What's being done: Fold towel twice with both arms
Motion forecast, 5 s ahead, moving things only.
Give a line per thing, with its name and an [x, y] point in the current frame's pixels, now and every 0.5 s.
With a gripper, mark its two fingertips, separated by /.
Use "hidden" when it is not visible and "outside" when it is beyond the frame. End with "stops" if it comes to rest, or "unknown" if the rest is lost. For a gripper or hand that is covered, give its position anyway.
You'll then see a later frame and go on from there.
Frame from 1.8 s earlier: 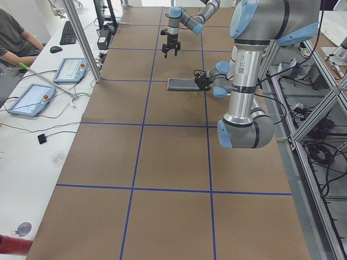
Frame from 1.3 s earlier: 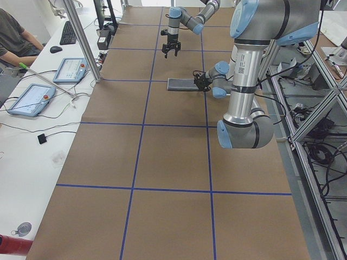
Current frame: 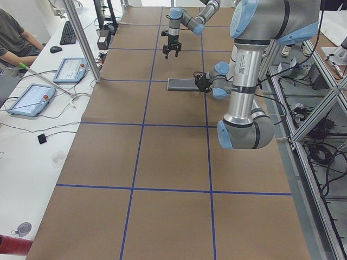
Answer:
gray towel: [184, 84] [184, 84] [184, 84] [184, 84] [184, 84] [182, 84] [180, 84] [178, 84] [177, 84] [175, 84] [173, 84]
robot's left gripper: [200, 90]/[196, 84] [200, 90]/[197, 86] [199, 89]/[198, 87] [201, 92]/[197, 86] [200, 90]/[198, 87] [200, 88]/[199, 88] [198, 85]/[198, 85] [188, 83]/[188, 83] [181, 80]/[181, 80] [175, 78]/[174, 78] [168, 77]/[168, 77]

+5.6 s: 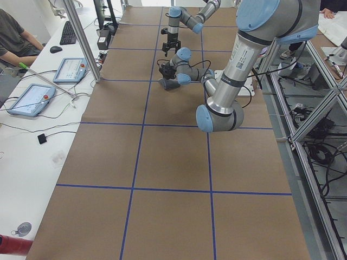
robot's left gripper: [164, 76]/[164, 76] [163, 75]/[162, 75] [159, 74]/[158, 74] [157, 75]/[151, 68] [157, 75]/[149, 66] [157, 78]/[147, 69] stops
robot's right gripper: [167, 56]/[176, 55] [167, 57]/[176, 55] [167, 57]/[176, 55] [167, 57]/[176, 55] [169, 61]/[178, 59] [166, 68]/[175, 66] [165, 74]/[173, 72] [167, 76]/[173, 75] stops

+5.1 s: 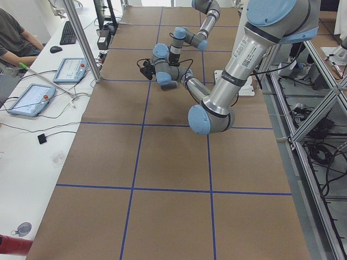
robot's right gripper: [168, 76]/[171, 75] [168, 76]/[171, 75] [168, 76]/[170, 75] [169, 76]/[169, 76] [170, 74]/[170, 74] [172, 72]/[172, 72] [172, 72]/[172, 72] [171, 72]/[172, 72] [168, 72]/[175, 71] [169, 73]/[178, 72] [169, 76]/[175, 76]

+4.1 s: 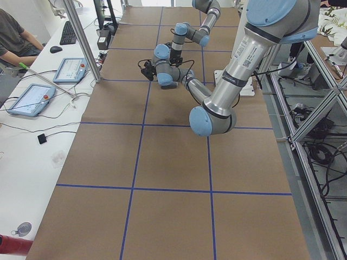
robot's right gripper: [168, 72]/[175, 71] [169, 73]/[178, 72] [169, 77]/[175, 76] [170, 77]/[174, 77] [172, 77]/[172, 77] [173, 77]/[173, 77] [173, 76]/[175, 76] [171, 77]/[177, 76] [172, 77]/[177, 76] [175, 77]/[175, 77] [174, 76]/[174, 76]

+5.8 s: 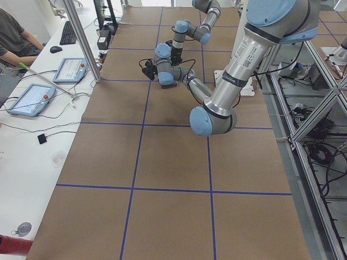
robot's left gripper: [159, 79]/[149, 70] [159, 79]/[149, 70] [159, 79]/[149, 70] [157, 76]/[148, 67] [160, 84]/[155, 73] [157, 113]/[159, 102] [147, 145]/[154, 133] [143, 169]/[151, 154] [147, 169]/[153, 152] [143, 173]/[149, 156] [141, 178]/[147, 161]
robot's right gripper: [173, 71]/[173, 71] [173, 70]/[173, 70] [171, 71]/[174, 70] [165, 63]/[174, 62] [160, 50]/[168, 47] [159, 36]/[164, 32] [163, 25]/[165, 21] [169, 20]/[170, 16] [170, 15]/[170, 12] [170, 12]/[169, 8] [169, 11]/[169, 6]

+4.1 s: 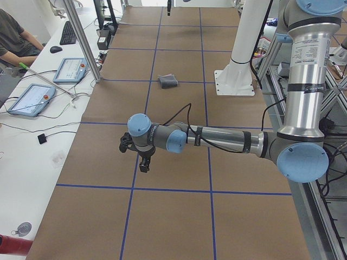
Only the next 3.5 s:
robot's left gripper: [147, 169]/[152, 152] [142, 174]/[148, 157] [141, 178]/[147, 161] [142, 178]/[148, 160] [144, 179]/[149, 161] [145, 176]/[151, 159] stops

